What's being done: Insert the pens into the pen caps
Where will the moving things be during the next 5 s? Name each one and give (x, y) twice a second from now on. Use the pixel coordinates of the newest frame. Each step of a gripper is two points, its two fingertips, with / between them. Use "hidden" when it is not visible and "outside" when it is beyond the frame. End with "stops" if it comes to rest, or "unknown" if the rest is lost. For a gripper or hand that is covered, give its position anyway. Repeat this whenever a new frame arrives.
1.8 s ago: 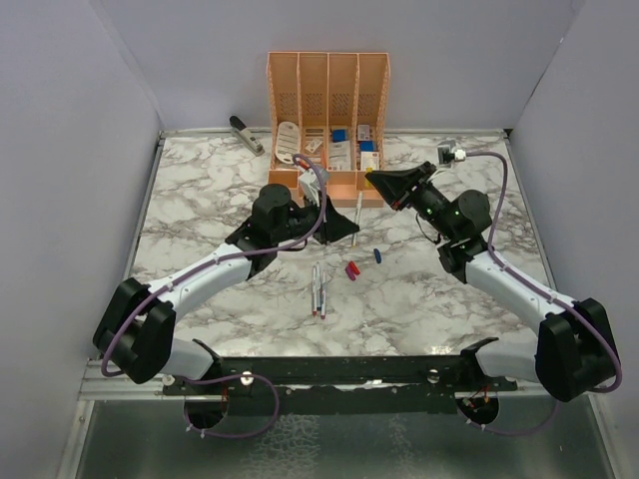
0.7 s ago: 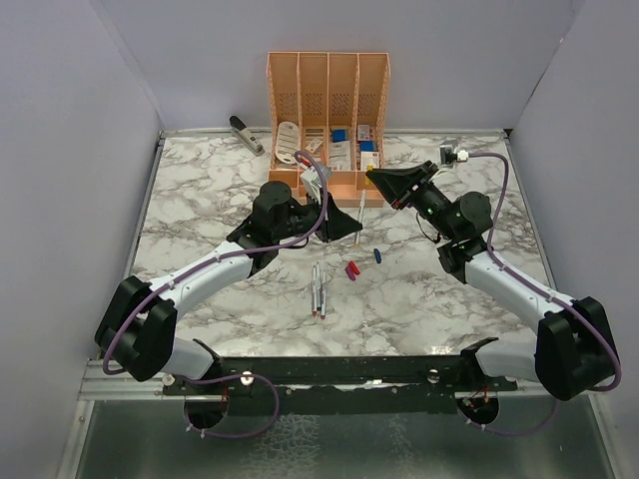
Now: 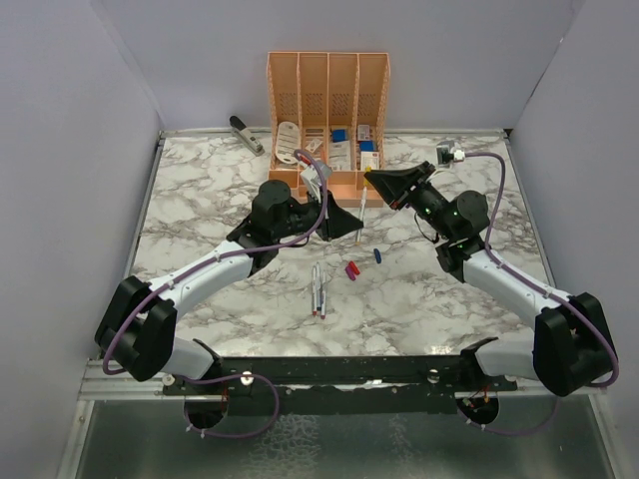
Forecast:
white pen with yellow end: (361, 213) (361, 214) (361, 213) (361, 213) (360, 212) (360, 210) (361, 209) (358, 207) (350, 207) (333, 202) (315, 213)
yellow pen cap: (366, 176) (365, 177) (365, 177) (365, 177) (365, 179) (363, 182) (363, 183) (359, 182) (349, 183) (332, 177) (316, 189)
robot's left gripper: (362, 222)/(362, 222) (362, 223)/(363, 224) (362, 224)/(362, 225) (362, 223)/(362, 224) (360, 221)/(361, 222) (361, 219)/(361, 219) (361, 215)/(362, 215) (359, 211)/(360, 212) (352, 213)/(353, 213) (341, 210)/(341, 210) (318, 217)/(319, 217)
robot's right gripper: (367, 172)/(368, 172) (367, 173)/(368, 172) (367, 173)/(368, 172) (366, 174)/(367, 173) (367, 174)/(368, 173) (365, 178)/(366, 177) (363, 181)/(364, 180) (360, 181)/(361, 180) (349, 187)/(350, 186) (342, 181)/(344, 180) (337, 166)/(346, 162)

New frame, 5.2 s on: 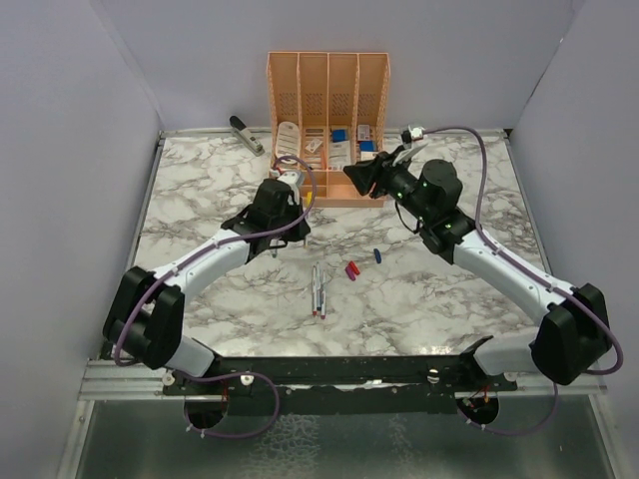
white pen with yellow end: (308, 223) (294, 233) (286, 240) stops
yellow pen cap: (310, 199) hidden hidden hidden hidden hidden (290, 221) stops
robot's left gripper: (307, 229)/(308, 229) (293, 238)/(294, 238) (284, 246)/(285, 246) (284, 242)/(288, 243) (284, 236)/(290, 237) (293, 248)/(299, 249) (308, 279)/(318, 281) (307, 288)/(317, 291) stops
robot's right gripper: (346, 167)/(356, 163) (353, 187)/(364, 184) (354, 191)/(363, 189) (354, 191)/(363, 189) (354, 192)/(364, 189) (365, 212)/(374, 210) (372, 227)/(381, 225) stops

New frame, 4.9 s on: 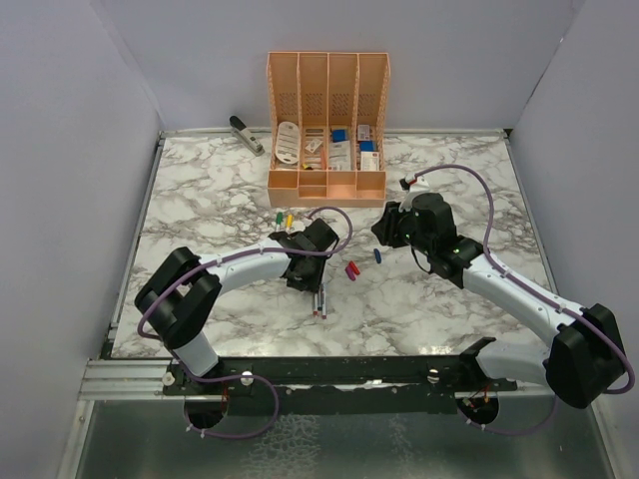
white pen with red end: (316, 290) (316, 290) (316, 290) (314, 290) (307, 290) (299, 289) (302, 289) (304, 289) (305, 280) (308, 261) hidden
white pen with magenta end: (324, 294) (324, 294) (324, 294) (327, 294) (335, 293) (340, 292) stops
robot's left gripper: (304, 289)/(314, 291) (305, 288)/(316, 291) (305, 289)/(315, 291) (306, 291)/(315, 293) (301, 295)/(310, 297) (298, 301)/(301, 302) (299, 300)/(305, 302) (303, 300)/(305, 301) (302, 292)/(304, 293) (304, 266)/(306, 267) (309, 256)/(311, 256)
robot's right gripper: (373, 227)/(382, 226) (373, 227)/(382, 226) (373, 227)/(382, 226) (374, 227)/(383, 226) (374, 227)/(383, 226) (374, 240)/(383, 239) (376, 249)/(384, 247) (372, 253)/(380, 250) (368, 264)/(376, 261) (358, 264)/(364, 262) (350, 262)/(357, 259)

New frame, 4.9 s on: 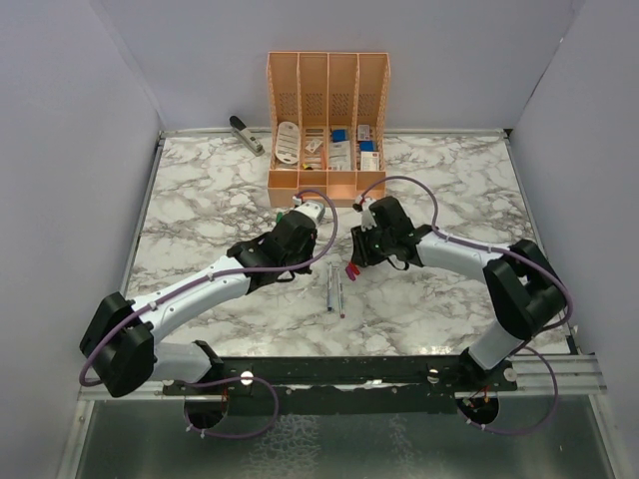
white pen with red end: hidden hidden hidden hidden hidden hidden (316, 255) (328, 245) (342, 232) (347, 228) (348, 227)
red pen cap: (354, 267) (354, 267) (354, 267) (355, 268) (355, 268) (357, 268) hidden (363, 184) (363, 180) (357, 182) (353, 185)
robot's left gripper: (308, 257)/(310, 258) (309, 256)/(311, 256) (309, 256)/(311, 256) (308, 255)/(310, 255) (307, 253)/(309, 254) (307, 254)/(309, 254) (311, 259)/(313, 260) (328, 252)/(330, 253) (341, 239)/(342, 240) (351, 237)/(352, 239) (350, 237)/(351, 238)
robot's right gripper: (352, 261)/(358, 259) (349, 265)/(356, 261) (347, 265)/(354, 262) (350, 266)/(358, 262) (352, 267)/(359, 263) (355, 267)/(356, 267) (351, 252)/(352, 251) (351, 190)/(353, 190) (366, 175)/(368, 175) (355, 178)/(356, 177) (354, 180)/(355, 179)

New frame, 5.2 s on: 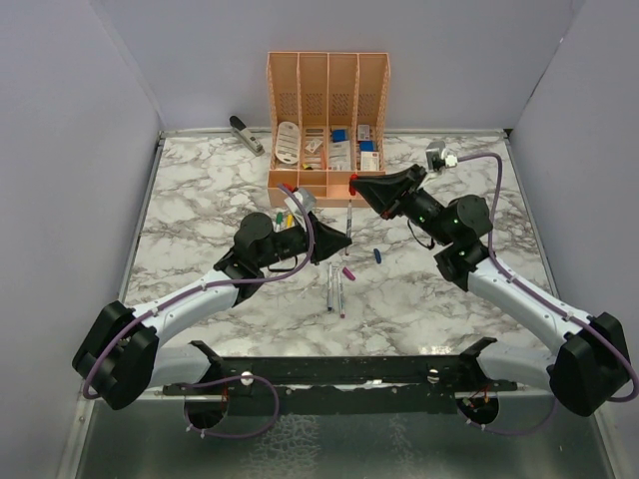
white pen with red end: (348, 227) (349, 227) (349, 226) (347, 224) (346, 222) (344, 219) (341, 217) (341, 213) (339, 209) (335, 208) (329, 209)
red pen cap: (352, 185) (350, 186) (350, 186) (350, 186) (348, 188) (346, 191) (343, 191) (341, 187) (339, 184) (333, 184) (331, 184)
robot's left gripper: (350, 237)/(351, 238) (350, 238)/(351, 240) (349, 236)/(350, 237) (348, 235)/(349, 236) (348, 234)/(349, 236) (343, 227)/(344, 228) (342, 224)/(343, 226) (341, 220)/(343, 221) (338, 214)/(340, 215) (335, 213)/(337, 214) (326, 218)/(328, 219)
robot's right gripper: (353, 180)/(354, 179) (351, 180)/(352, 179) (351, 181)/(352, 179) (350, 181)/(351, 180) (348, 182)/(349, 181) (346, 187)/(347, 186) (342, 190)/(343, 189) (340, 187)/(341, 186) (339, 184)/(340, 183) (332, 185)/(333, 184) (328, 187)/(331, 185)

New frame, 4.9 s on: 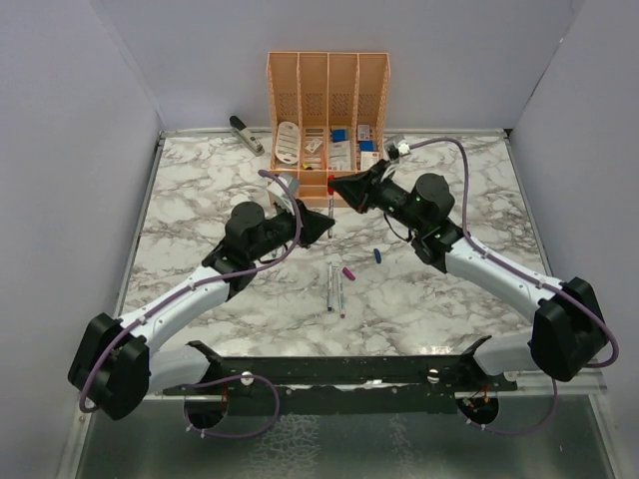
white pen with red end: (330, 210) (323, 208) (319, 214) (303, 226) (300, 241) (301, 240) (301, 239) (301, 239) hidden hidden (301, 239)
red pen cap: (330, 185) (332, 184) (329, 191) (309, 205) (304, 224) (306, 224) hidden hidden hidden hidden (303, 221)
robot's left gripper: (330, 216)/(331, 216) (317, 214)/(319, 215) (316, 218)/(318, 219) (299, 228)/(301, 228) (297, 246)/(299, 246) (301, 245)/(303, 245) (297, 244)/(304, 244) (294, 234)/(306, 234) (305, 261)/(318, 265) (321, 267)/(334, 272) (321, 281)/(334, 286)
robot's right gripper: (330, 185)/(332, 184) (326, 192)/(334, 187) (331, 183)/(338, 180) (345, 184)/(353, 181) (352, 199)/(360, 197) (354, 201)/(362, 199) (355, 204)/(363, 202) (368, 211)/(376, 209) (375, 238)/(384, 238) (379, 243)/(388, 243) (381, 245)/(390, 245)

